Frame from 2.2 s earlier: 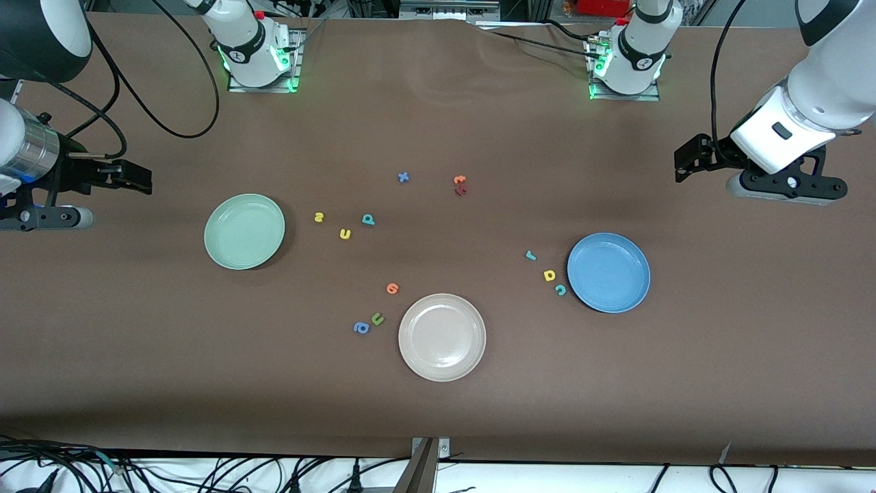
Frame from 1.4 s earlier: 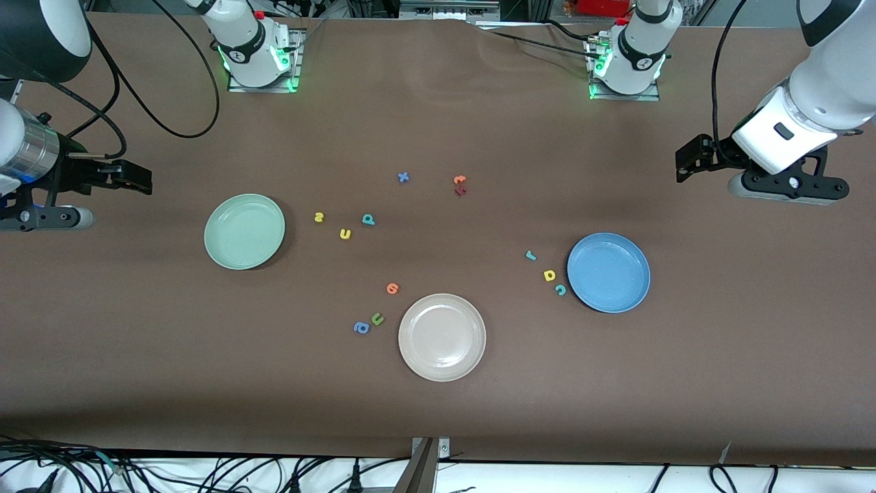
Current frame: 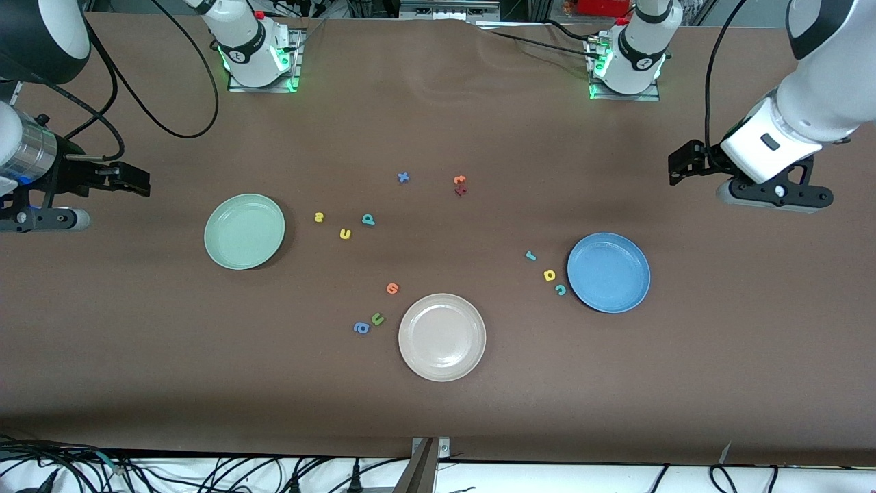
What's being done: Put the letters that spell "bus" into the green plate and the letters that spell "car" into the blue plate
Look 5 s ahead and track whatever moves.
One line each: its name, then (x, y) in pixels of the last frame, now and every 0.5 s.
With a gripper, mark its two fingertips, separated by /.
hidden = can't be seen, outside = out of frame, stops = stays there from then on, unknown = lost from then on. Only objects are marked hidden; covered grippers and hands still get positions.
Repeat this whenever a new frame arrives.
robot's left gripper: (673, 179)/(726, 186) (667, 188)/(718, 194) (667, 186)/(718, 192) (670, 187)/(721, 192) (674, 187)/(725, 193) (666, 186)/(717, 192) (608, 204)/(655, 199) (552, 236)/(587, 224) (519, 259)/(544, 246) (523, 261)/(544, 251) (524, 262)/(541, 253)
robot's right gripper: (91, 192)/(147, 191) (90, 194)/(146, 194) (90, 194)/(146, 194) (90, 195)/(145, 194) (91, 195)/(146, 194) (91, 194)/(146, 194) (91, 194)/(147, 194) (99, 194)/(153, 194) (133, 205)/(181, 207) (193, 209)/(231, 214) (265, 200)/(298, 210)

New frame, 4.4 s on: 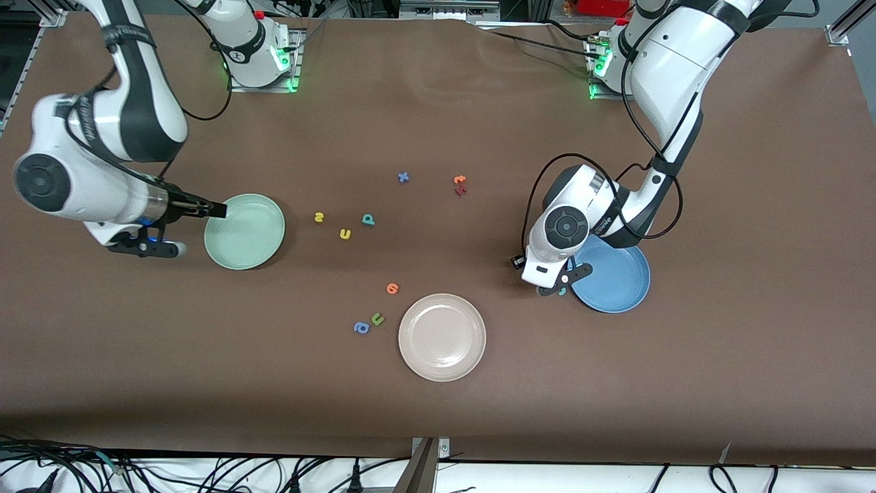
robot's left gripper: (522, 261)/(544, 250) (524, 262)/(541, 253) (527, 260)/(535, 256) (531, 260)/(534, 258) (557, 258)/(561, 256) (595, 270)/(600, 269) (566, 270)/(594, 263) (531, 276)/(562, 267) (524, 279)/(550, 272) (537, 284)/(563, 277) (536, 279)/(558, 274)
robot's right gripper: (182, 208)/(222, 212) (252, 203)/(286, 212) (284, 205)/(316, 215) (305, 207)/(335, 218) (312, 214)/(332, 222) (312, 215)/(326, 220) (313, 216)/(323, 220) (314, 216)/(321, 219) (287, 207)/(295, 210) (219, 212)/(227, 214) (217, 220)/(225, 221)

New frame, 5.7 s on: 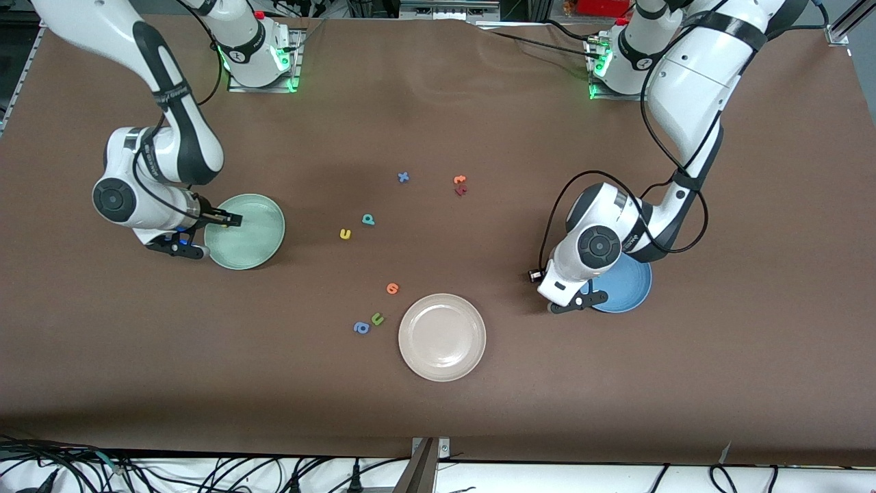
yellow letter u: (345, 234) (345, 234) (345, 234) (345, 234) (345, 234) hidden hidden hidden hidden hidden (249, 225)
robot's left gripper: (542, 277)/(552, 274) (556, 271)/(566, 268) (598, 276)/(609, 275) (579, 274)/(610, 271) (548, 277)/(586, 279) (557, 275)/(591, 291) (551, 272)/(571, 296) (558, 279)/(566, 291) (558, 278)/(567, 292) (557, 279)/(566, 294) (557, 286)/(563, 294)
robot's right gripper: (210, 214)/(236, 220) (269, 203)/(302, 217) (323, 220)/(355, 229) (325, 226)/(356, 234) (329, 227)/(357, 234) (340, 232)/(350, 235) (308, 230)/(318, 232) (242, 222)/(253, 224) (235, 219)/(255, 223) (266, 210)/(299, 221) (332, 209)/(364, 220)

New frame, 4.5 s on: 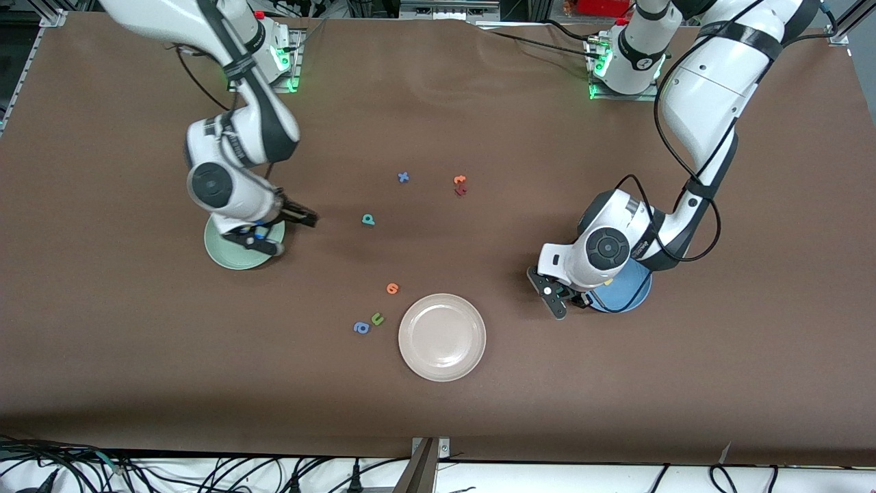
teal letter b: (368, 219) hidden hidden hidden hidden hidden hidden hidden hidden hidden (264, 218)
robot's left gripper: (556, 279)/(566, 294) (557, 286)/(563, 294) (563, 290)/(569, 300) (605, 271)/(615, 283) (590, 251)/(618, 281) (607, 202)/(650, 222) (674, 175)/(731, 188) (683, 173)/(739, 184) (686, 170)/(741, 181) stops
robot's right gripper: (273, 209)/(306, 221) (335, 210)/(367, 221) (350, 212)/(379, 223) (354, 216)/(380, 226) (361, 220)/(376, 225) (362, 220)/(374, 225) (311, 217)/(324, 221) (239, 220)/(253, 222) (250, 218)/(263, 220) (244, 217)/(270, 222) (203, 208)/(242, 215)

